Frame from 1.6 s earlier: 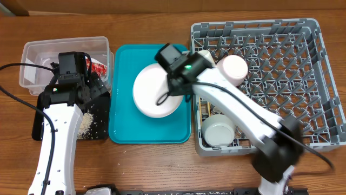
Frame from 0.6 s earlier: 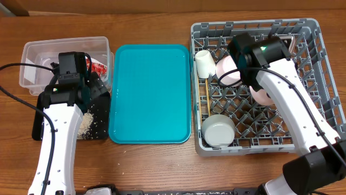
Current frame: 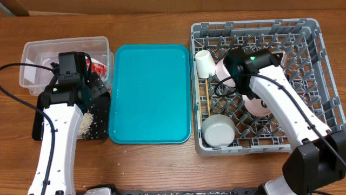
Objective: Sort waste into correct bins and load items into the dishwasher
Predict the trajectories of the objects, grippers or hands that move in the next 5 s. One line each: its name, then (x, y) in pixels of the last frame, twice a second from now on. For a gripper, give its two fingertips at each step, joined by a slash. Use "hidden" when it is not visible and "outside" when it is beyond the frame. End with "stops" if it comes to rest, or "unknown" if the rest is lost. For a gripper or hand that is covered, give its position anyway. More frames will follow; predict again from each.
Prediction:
robot's right gripper: (287, 90)/(288, 90) (280, 86)/(299, 85) (275, 74)/(303, 75) (249, 81)/(279, 85) (243, 81)/(273, 82) (236, 63)/(267, 62) (207, 70)/(235, 68) (206, 71)/(234, 68) (215, 59)/(247, 56) (255, 67)/(294, 65) (261, 104)/(292, 101)

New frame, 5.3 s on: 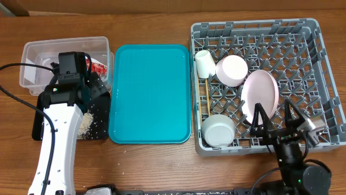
robot's left gripper: (67, 99)/(94, 85) (67, 99)/(94, 85) (67, 99)/(94, 85) (67, 99)/(94, 85) (67, 99)/(94, 85) (67, 99)/(94, 85) (67, 99)/(94, 85) (67, 99)/(94, 85) (63, 98)/(91, 82) (50, 100)/(79, 80) (49, 118)/(79, 98)
robot's right gripper: (257, 104)/(285, 98) (258, 105)/(285, 99) (249, 108)/(274, 104) (243, 112)/(268, 109) stops

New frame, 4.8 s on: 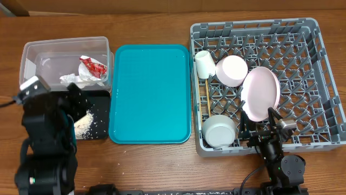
robot's left gripper: (44, 105)/(74, 84) (58, 123)/(84, 104) (70, 125)/(85, 107) (75, 129)/(86, 111) (74, 126)/(91, 110) (85, 115)/(116, 115) (83, 111)/(115, 111) (76, 113)/(108, 108) (80, 118)/(109, 112) stops

